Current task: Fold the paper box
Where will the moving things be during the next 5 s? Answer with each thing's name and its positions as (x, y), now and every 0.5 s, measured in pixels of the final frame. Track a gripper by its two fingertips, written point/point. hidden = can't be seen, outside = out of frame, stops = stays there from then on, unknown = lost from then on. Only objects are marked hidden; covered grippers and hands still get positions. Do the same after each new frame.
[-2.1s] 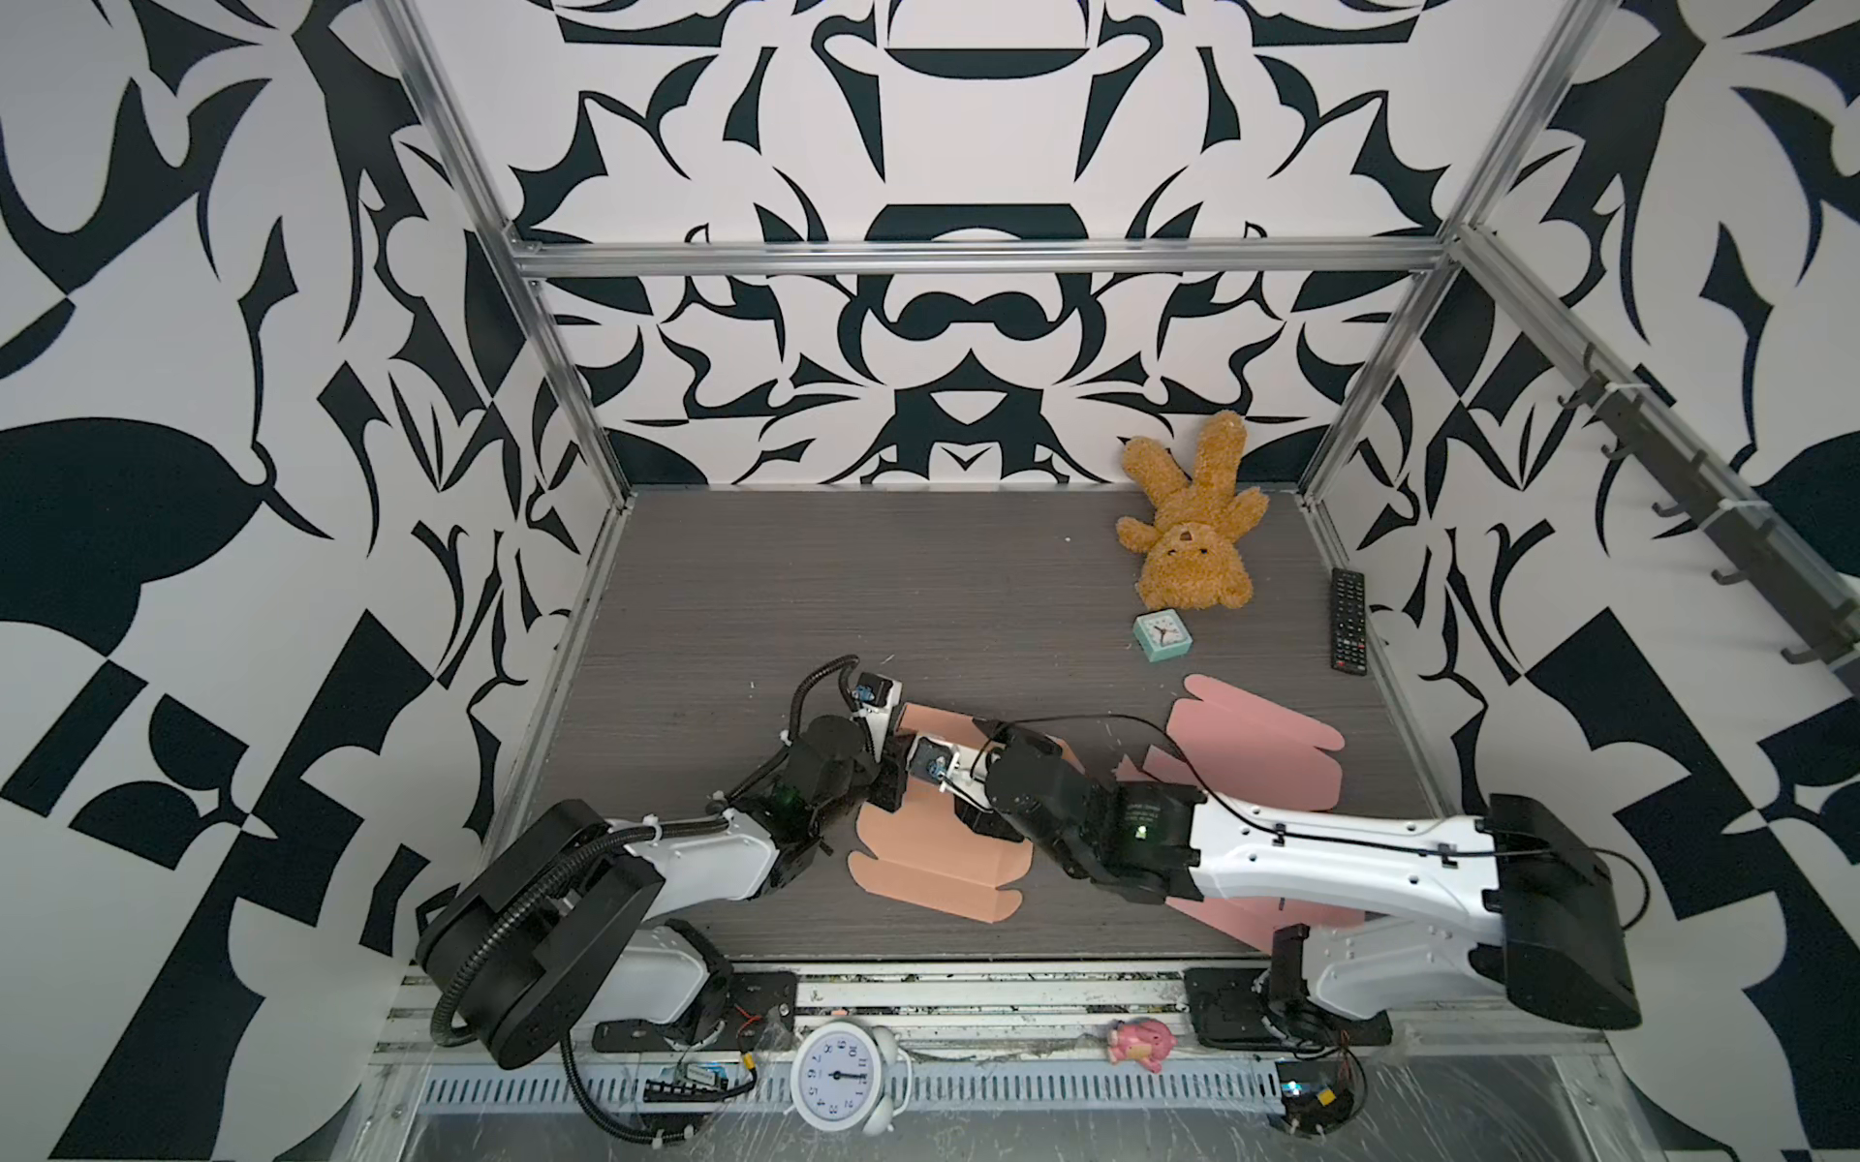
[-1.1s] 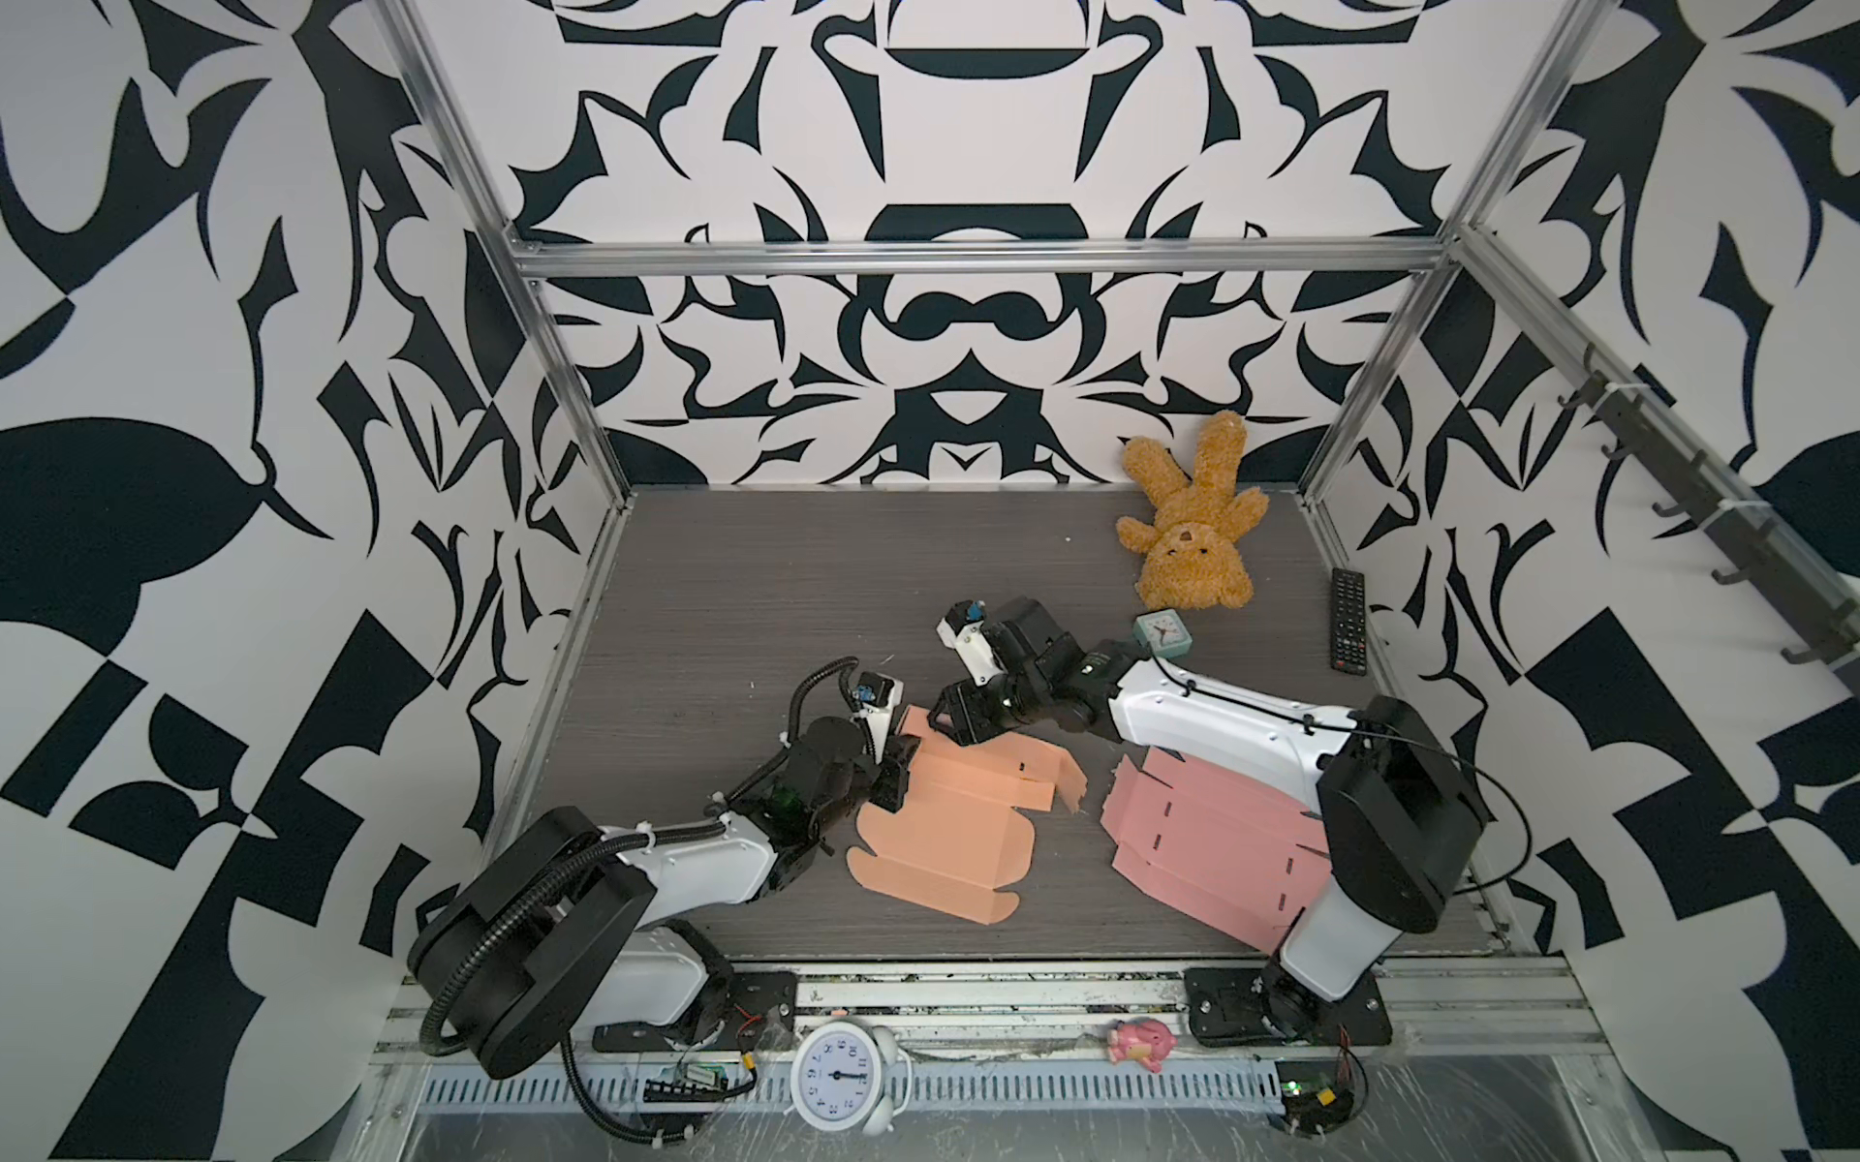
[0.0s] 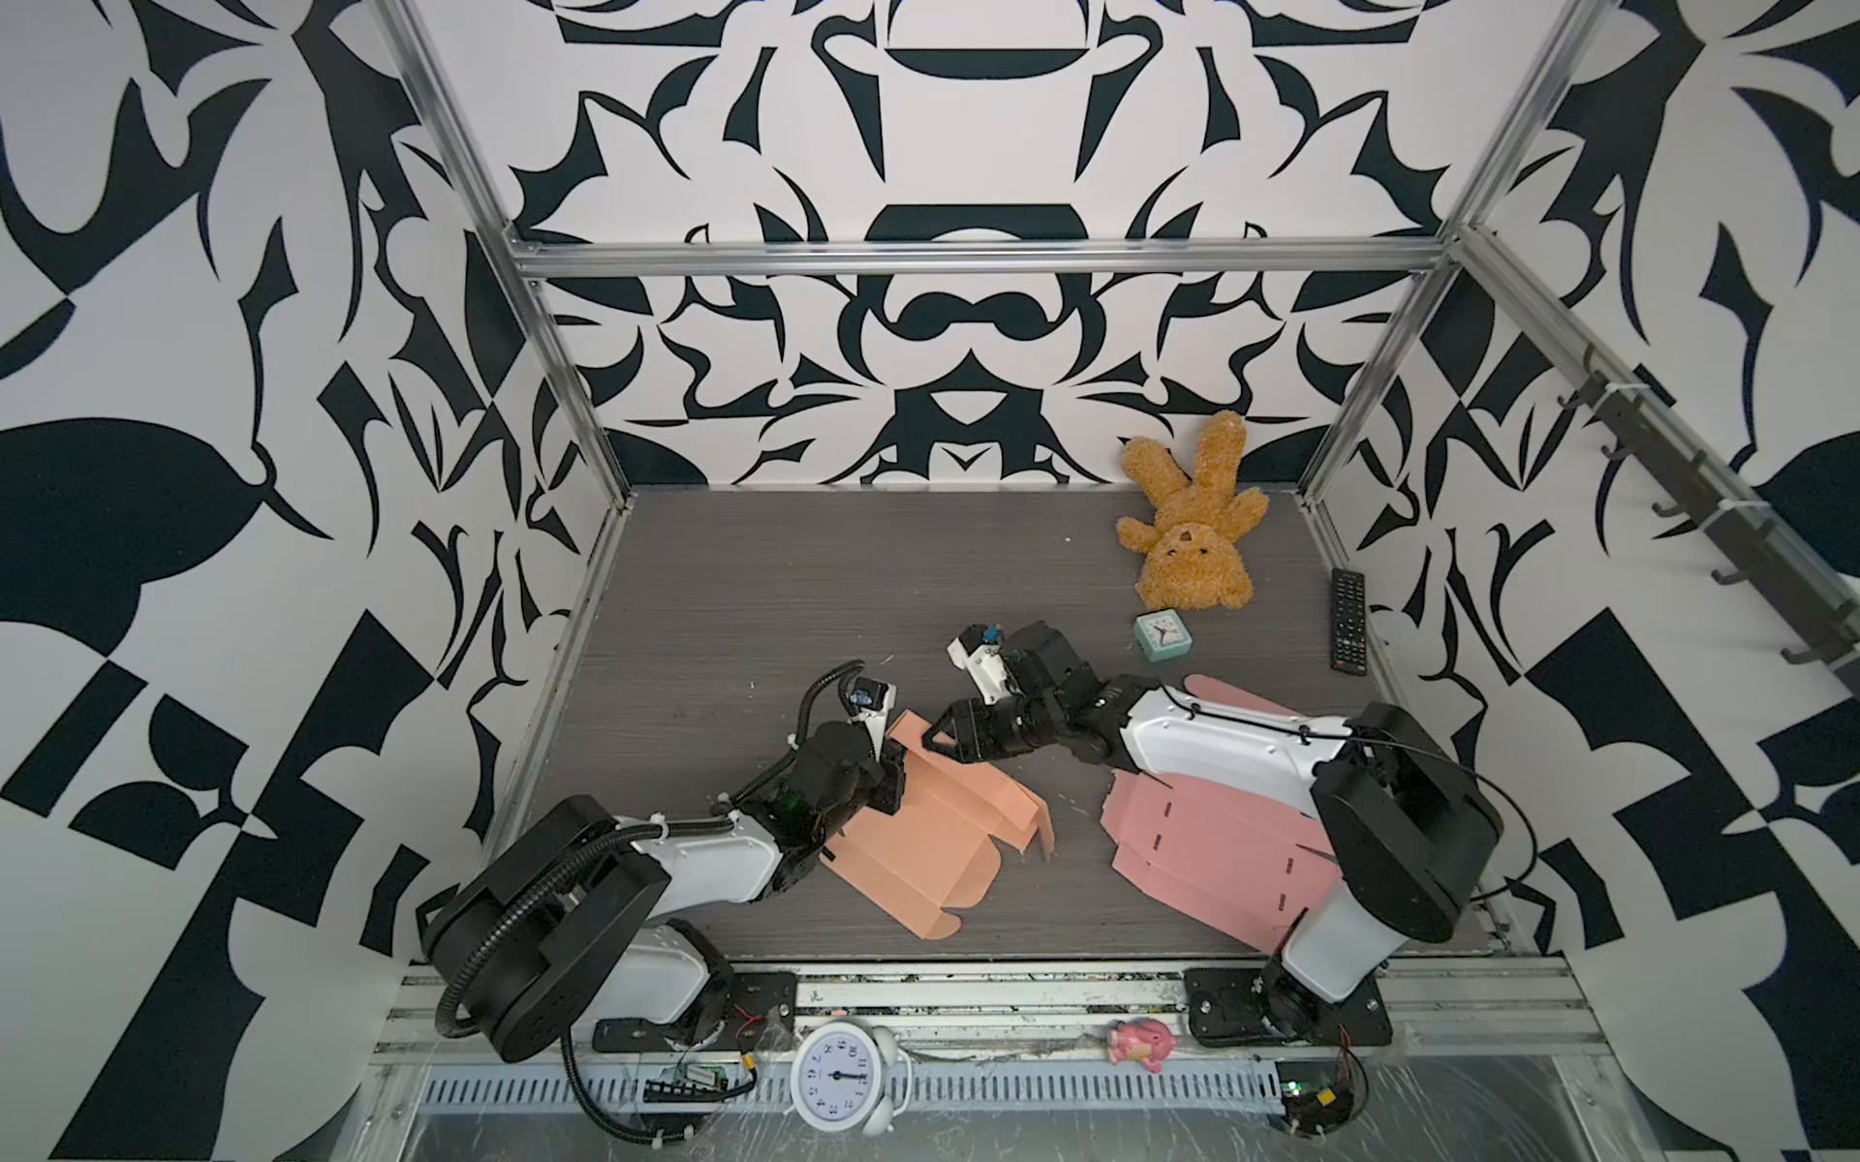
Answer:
orange paper box: (939, 822) (935, 822) (928, 822) (920, 822) (911, 822) (896, 819) (902, 819) (916, 818) (946, 814) stops
robot's right gripper: (924, 742)/(947, 740) (922, 743)/(944, 741) (921, 746)/(940, 746) (923, 745)/(943, 745) (922, 747)/(941, 748) (917, 741)/(940, 743) (921, 709)/(947, 713) (912, 709)/(934, 711) (914, 706)/(935, 709) (924, 710)/(944, 714) (927, 715)/(946, 719)

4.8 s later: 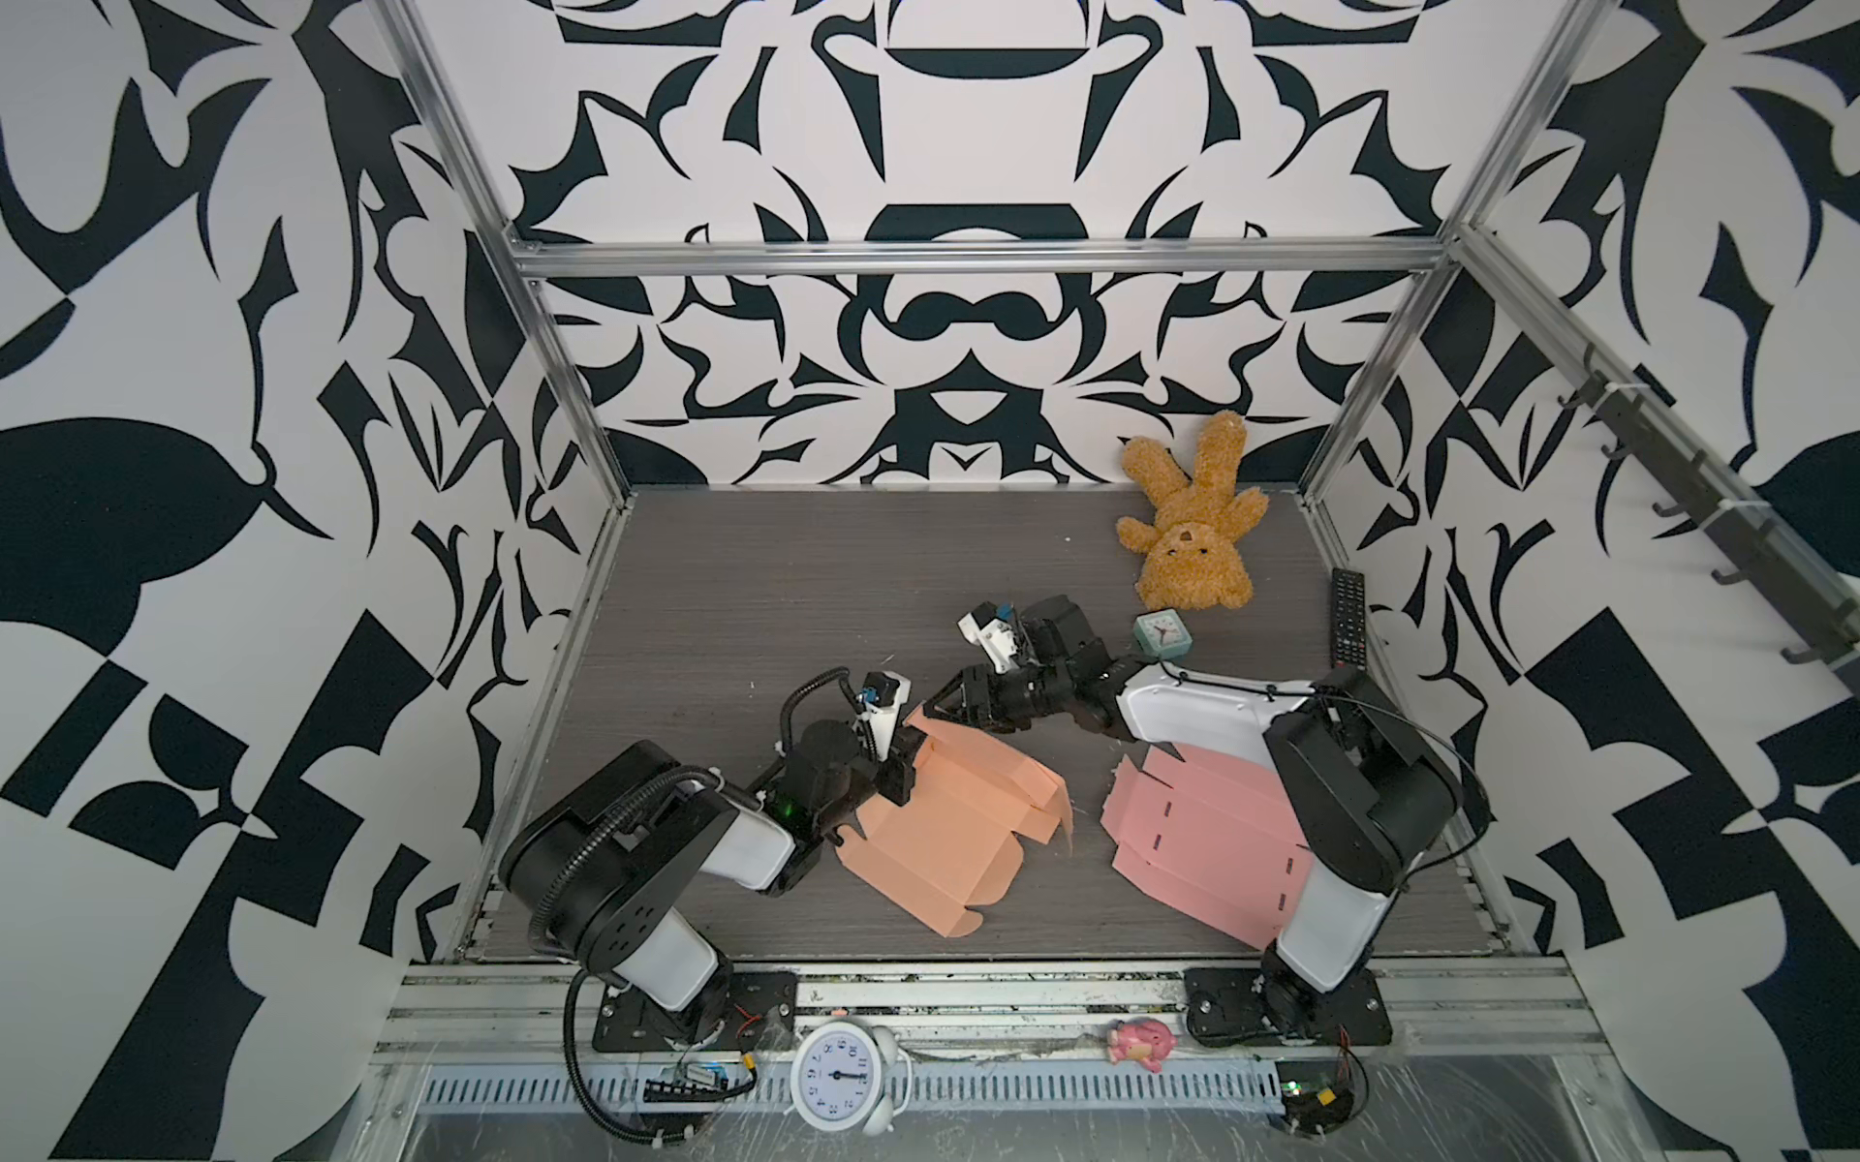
orange paper box: (953, 819) (950, 819) (947, 815) (946, 803) (936, 789) (936, 781) (936, 781) (936, 779) (932, 774) (915, 751) (905, 732)
robot's left gripper: (920, 721)/(927, 725) (913, 722)/(925, 728) (911, 729)/(918, 733) (896, 725)/(904, 728) (871, 719)/(881, 719) (867, 724)/(875, 724) (867, 721)/(875, 721) (869, 720)/(877, 720) (864, 714)/(873, 714) (833, 699)/(840, 697) (827, 691)/(834, 689)
robot's right gripper: (925, 711)/(944, 716) (929, 714)/(948, 719) (932, 718)/(951, 722) (1003, 649)/(1024, 643) (1017, 679)/(1020, 678) (1009, 695)/(1010, 694) (1003, 697)/(1004, 696) (989, 696)/(990, 695) (982, 691)/(983, 690) (1018, 712)/(1019, 711) (1010, 715)/(1011, 714)

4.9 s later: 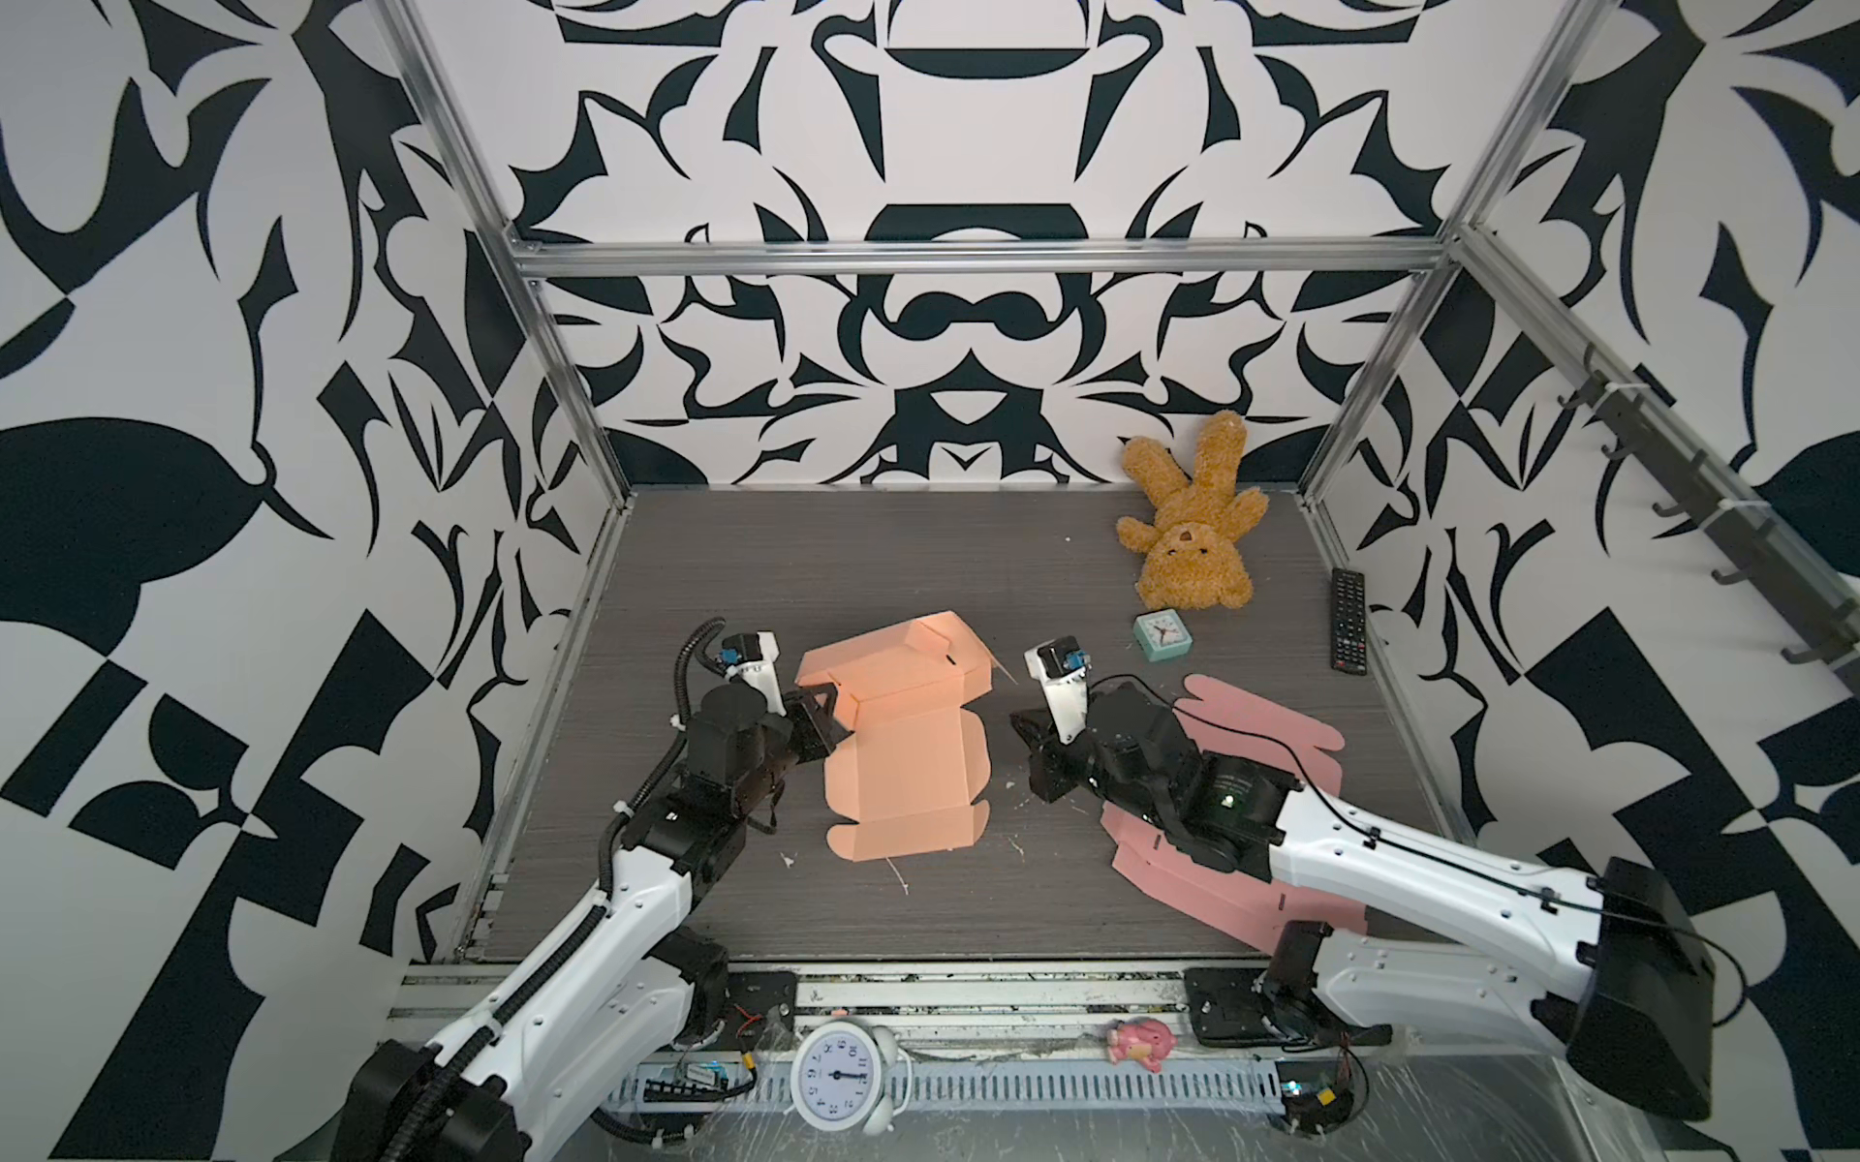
robot's left gripper: (827, 691)/(834, 688) (835, 698)/(842, 696) (836, 698)/(843, 695) (835, 696)/(842, 693) (843, 701)/(850, 699) (853, 700)/(860, 699) (844, 699)/(850, 697) (852, 692)/(857, 690) stops
robot's right gripper: (1012, 719)/(1013, 718) (998, 695)/(999, 694) (982, 685)/(983, 684) (994, 680)/(995, 680) (1013, 669)/(1014, 669) (1024, 659)/(1025, 658) (1016, 678)/(1017, 678) (1009, 694)/(1010, 693) (991, 676)/(992, 676) (983, 665)/(983, 665) (972, 668)/(973, 668)

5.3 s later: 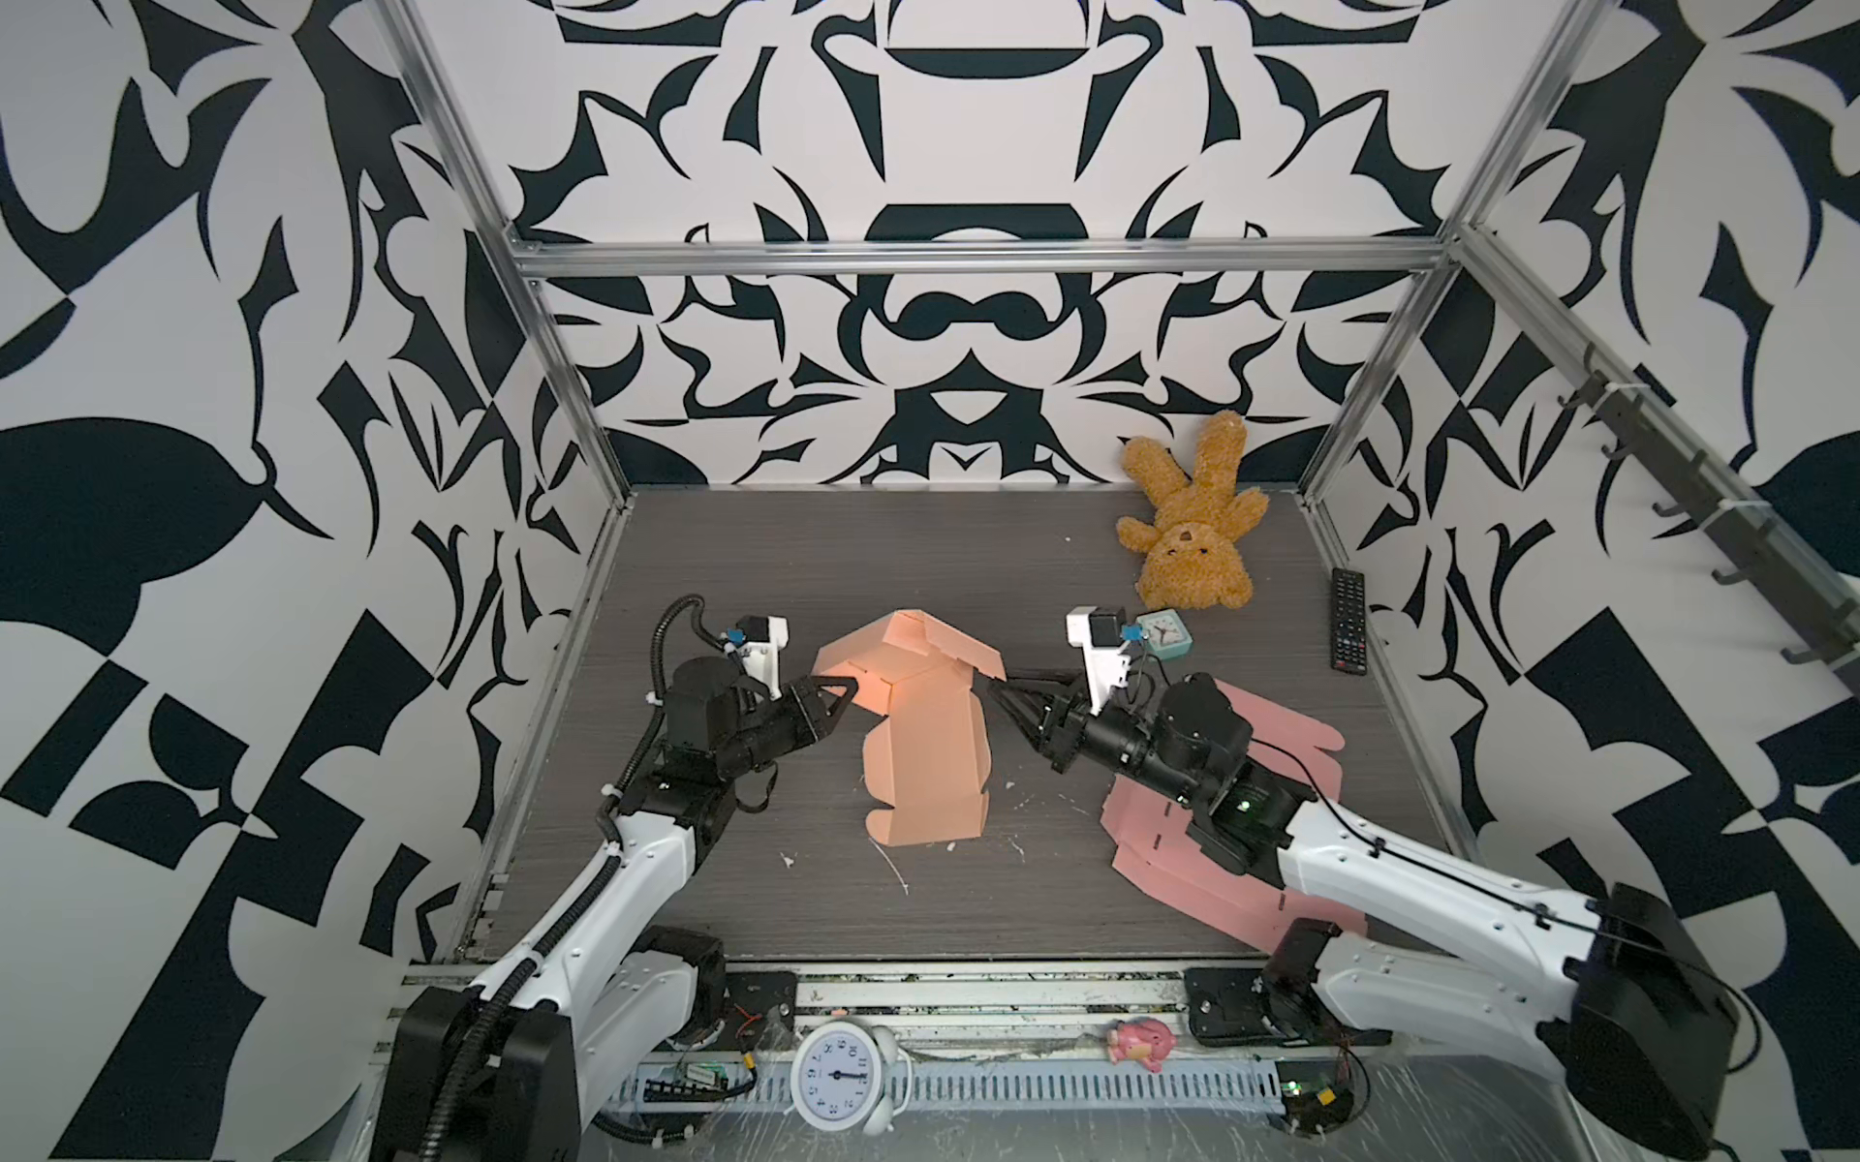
orange paper box: (918, 720) (904, 742) (907, 758) (907, 761) (907, 756) (904, 752) (907, 743) (912, 735) stops
robot's right gripper: (991, 683)/(1002, 674) (1023, 657)/(1052, 637) (983, 678)/(1003, 655) (961, 695)/(973, 677) (940, 703)/(954, 683) (908, 708)/(927, 686) (908, 691)/(935, 664) (904, 672)/(934, 643) (903, 664)/(923, 642) (892, 658)/(916, 630) (907, 639)/(925, 619)

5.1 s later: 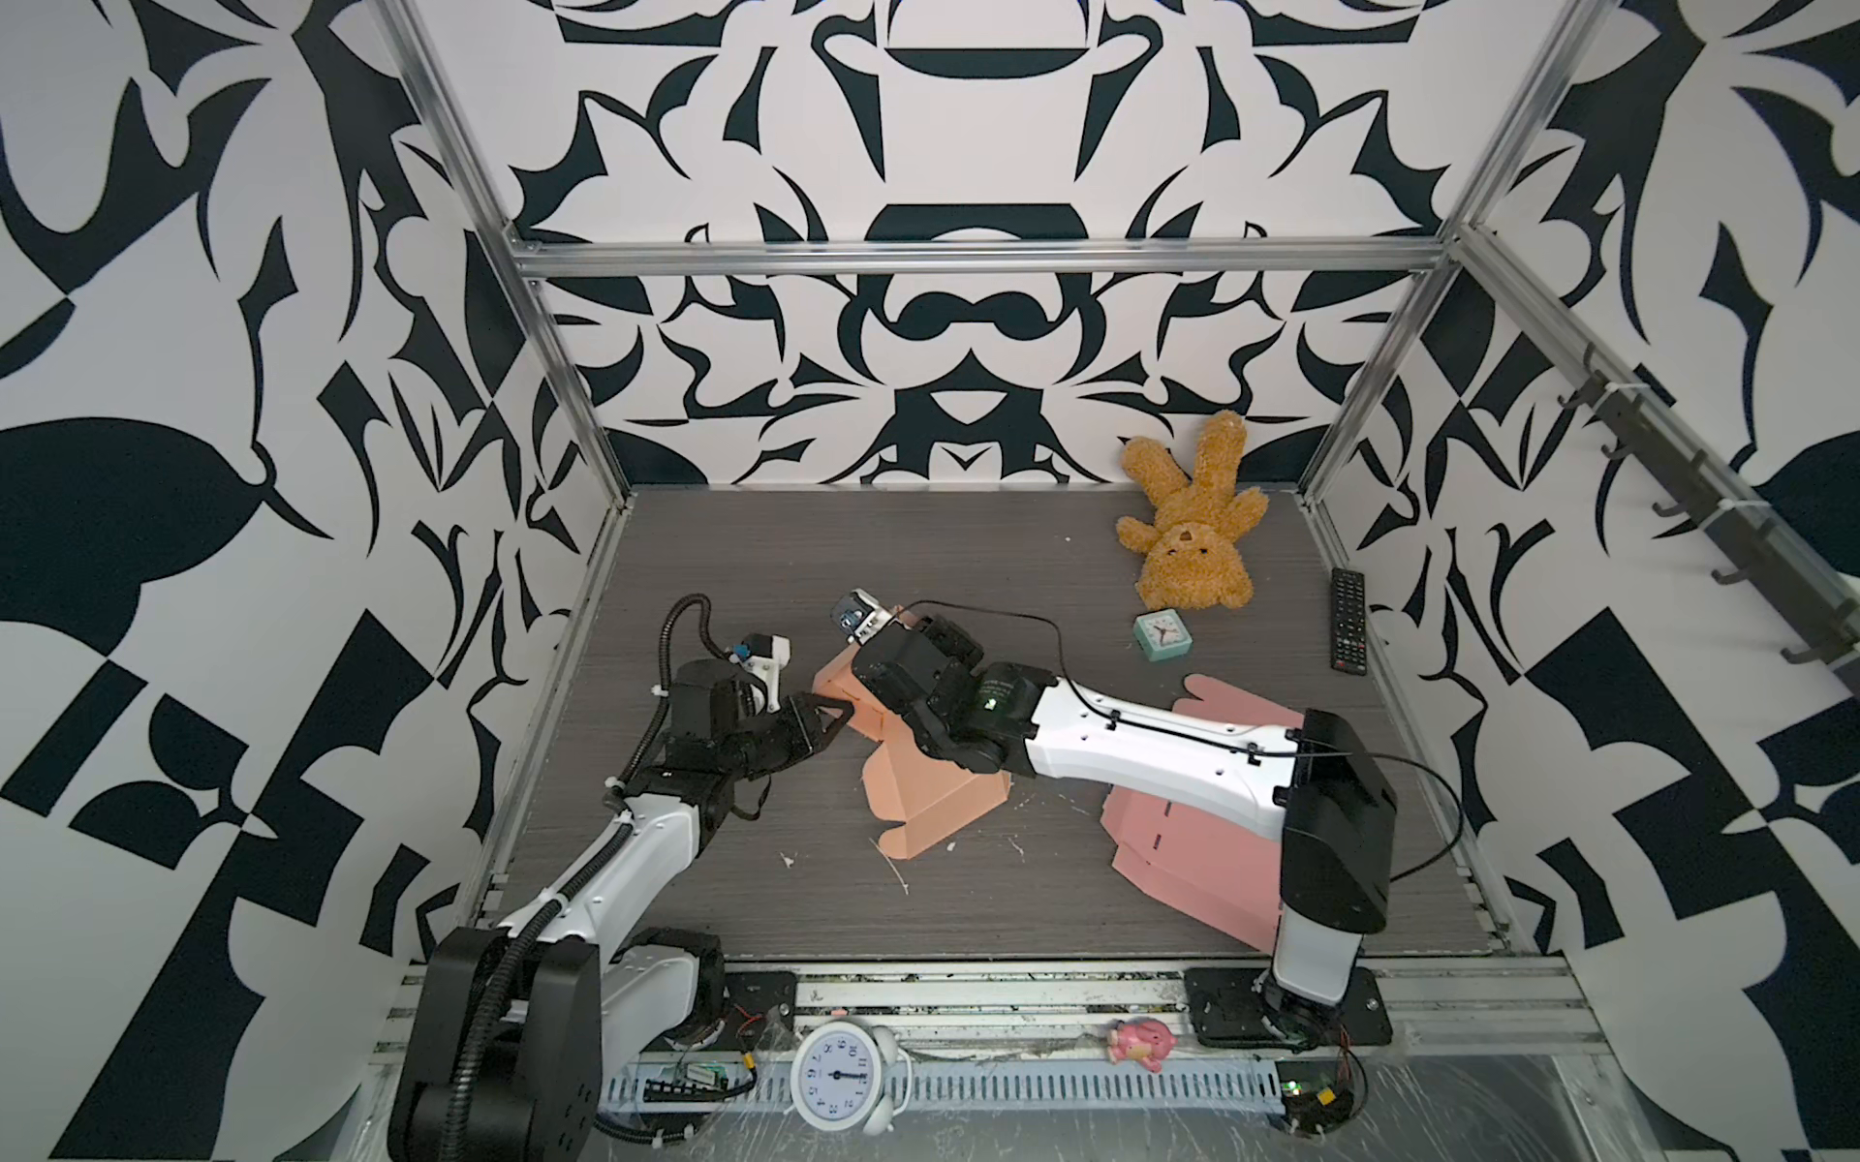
orange paper box: (924, 726) (925, 727) (926, 728) (927, 727) (926, 716) (920, 706) (913, 700) (902, 729) (891, 758) (902, 757) (904, 750)
robot's right gripper: (908, 638)/(925, 619) (910, 636)/(924, 618) (904, 661)/(934, 628) (905, 673)/(936, 637) (909, 665)/(933, 636) (910, 642)/(926, 625) (902, 621)/(916, 605) (895, 627)/(905, 612) (911, 696)/(937, 642) (932, 701)/(954, 646) (946, 719)/(973, 672)

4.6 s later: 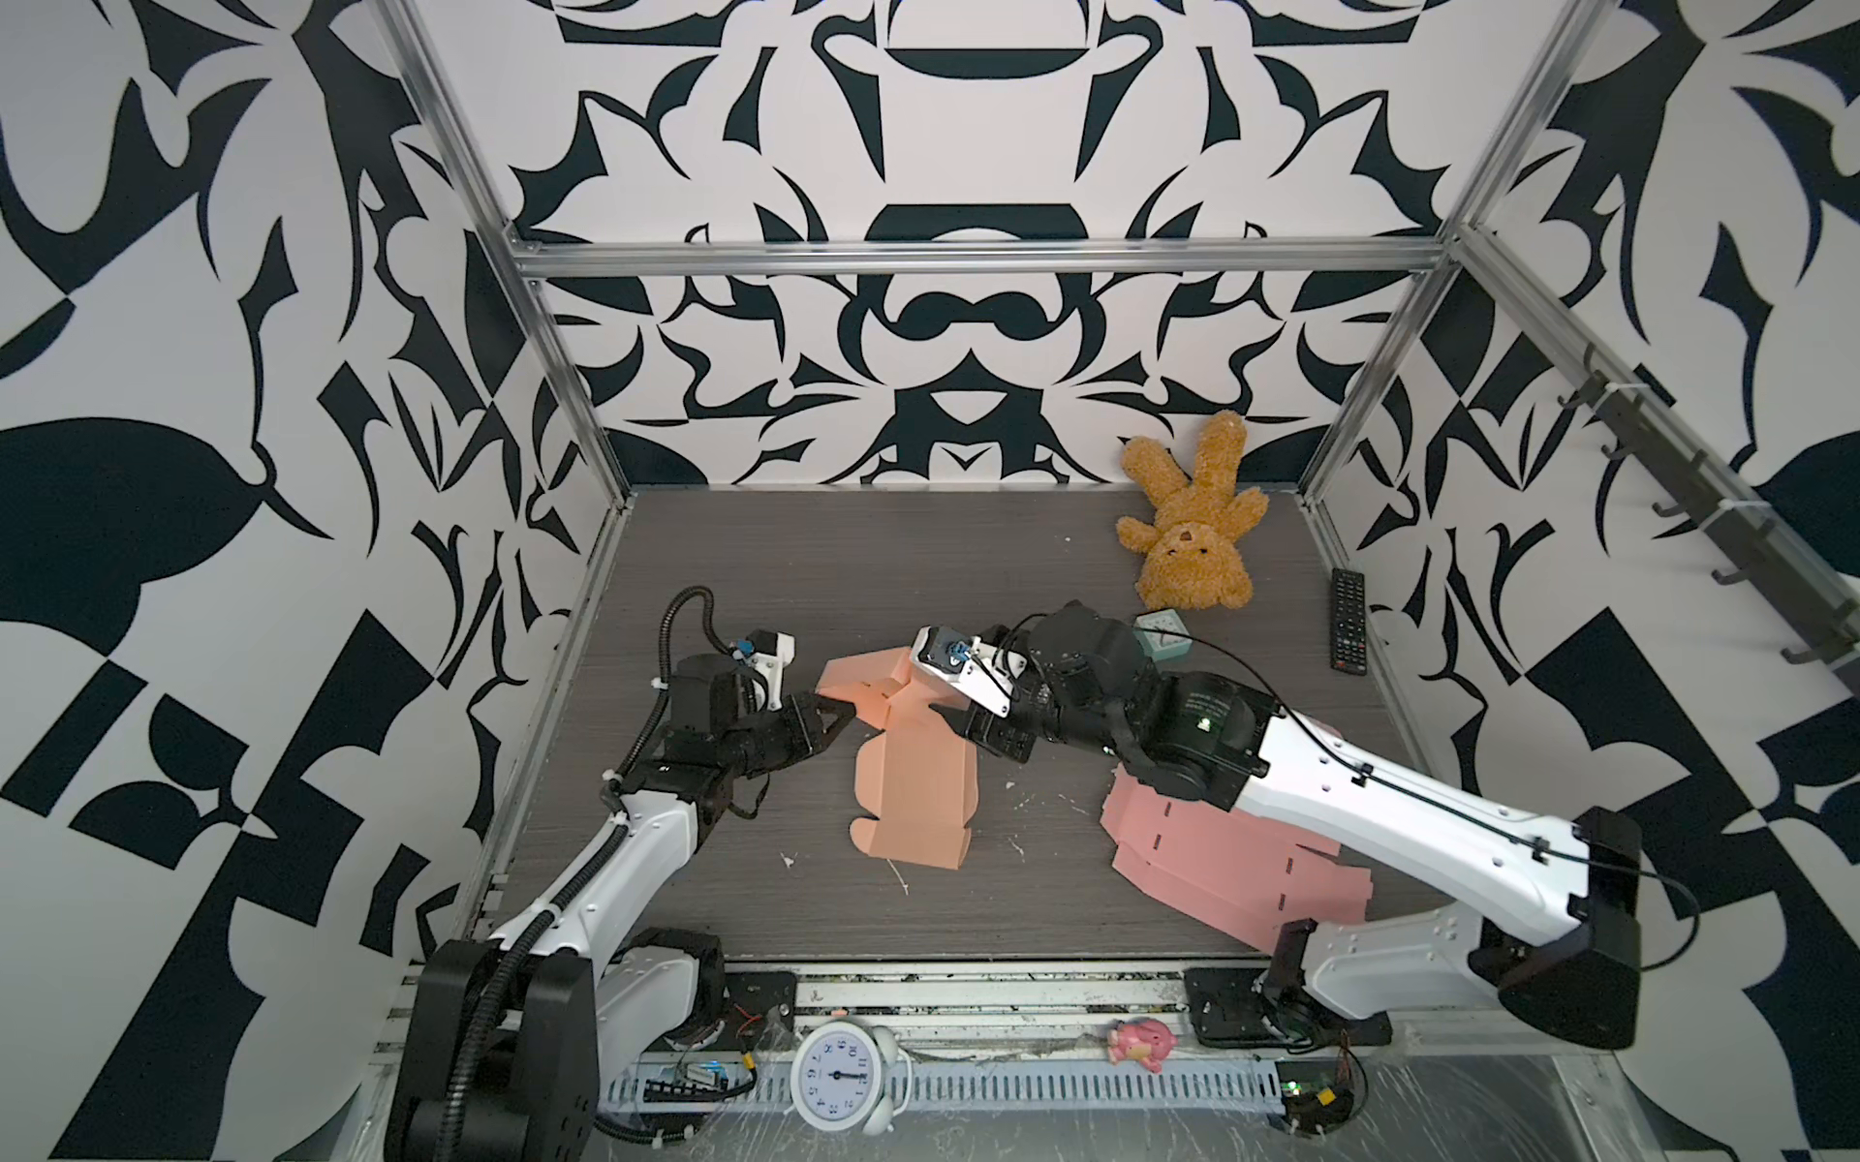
orange paper box: (907, 752) (904, 749) (916, 741) (928, 726) (926, 702) (909, 688) (895, 684) (904, 694) (904, 702) (907, 711) (913, 718)
robot's right gripper: (933, 705)/(956, 650) (944, 732)/(971, 686) (962, 707)/(995, 673) (953, 688)/(979, 666) (943, 679)/(968, 659) (951, 668)/(975, 650) (1015, 633)/(1041, 632) (977, 659)/(997, 660) (955, 661)/(971, 659) (945, 668)/(963, 664) (955, 677)/(972, 672)

